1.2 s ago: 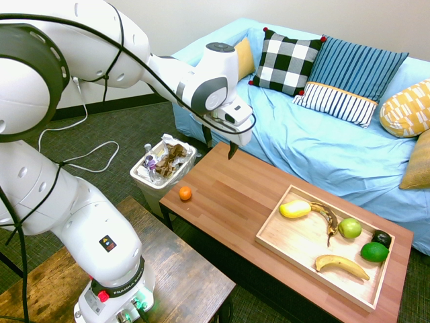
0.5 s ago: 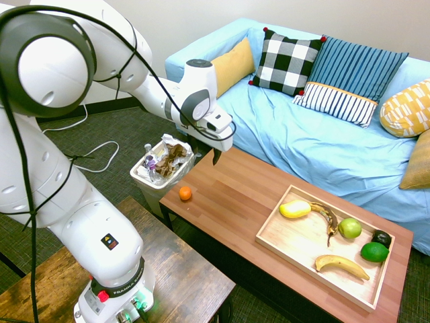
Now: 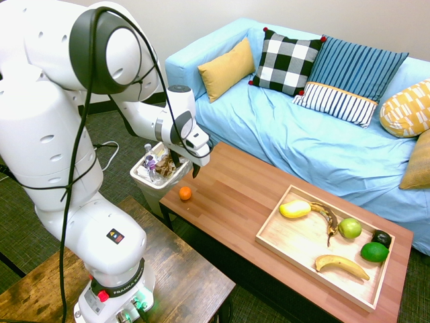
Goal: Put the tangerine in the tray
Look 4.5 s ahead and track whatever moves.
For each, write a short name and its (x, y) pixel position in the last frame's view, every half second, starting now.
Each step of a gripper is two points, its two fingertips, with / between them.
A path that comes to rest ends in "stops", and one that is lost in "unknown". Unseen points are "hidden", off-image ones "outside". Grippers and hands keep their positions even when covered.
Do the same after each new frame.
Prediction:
orange tangerine: (185, 193) (185, 193) (185, 193) (185, 194) (189, 182) (219, 177) (258, 194) (286, 218) (298, 227) (298, 231)
gripper: (194, 176)/(179, 167) (194, 191)/(180, 181) (194, 199)/(180, 189) (192, 197)/(182, 190) (193, 182)/(186, 178) (224, 171)/(217, 166) (263, 197)/(255, 190) (292, 224)/(286, 215) (301, 233)/(295, 224) (302, 237)/(296, 229)

